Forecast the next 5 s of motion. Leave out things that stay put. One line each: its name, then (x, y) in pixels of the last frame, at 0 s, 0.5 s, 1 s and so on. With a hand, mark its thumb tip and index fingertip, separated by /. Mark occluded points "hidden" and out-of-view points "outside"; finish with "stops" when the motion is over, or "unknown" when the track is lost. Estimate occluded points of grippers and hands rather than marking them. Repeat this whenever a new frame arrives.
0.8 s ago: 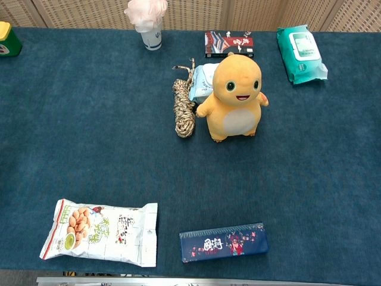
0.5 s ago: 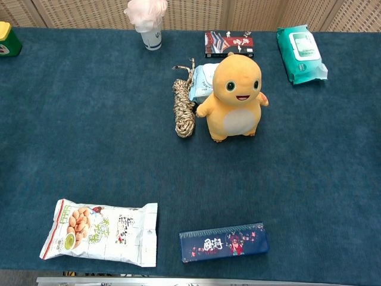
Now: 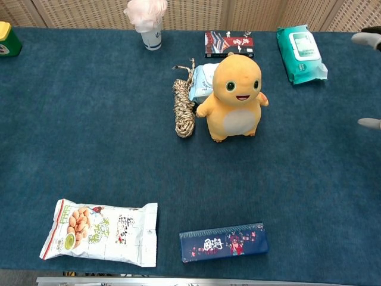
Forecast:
five-fingered robot hand: (360, 122)/(353, 38) (294, 111)/(270, 33) (233, 112)/(205, 45) (232, 114)/(205, 51) (222, 124)/(193, 62) (223, 120)/(193, 57) (224, 118)/(193, 55) (223, 121)/(192, 58) (224, 116)/(193, 51) (233, 112)/(207, 50) (233, 114)/(206, 53)

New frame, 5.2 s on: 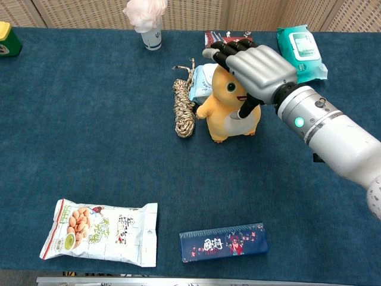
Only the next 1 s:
five-fingered robot hand: (232, 116)/(204, 54) (255, 113)/(219, 45) (338, 111)/(304, 35)

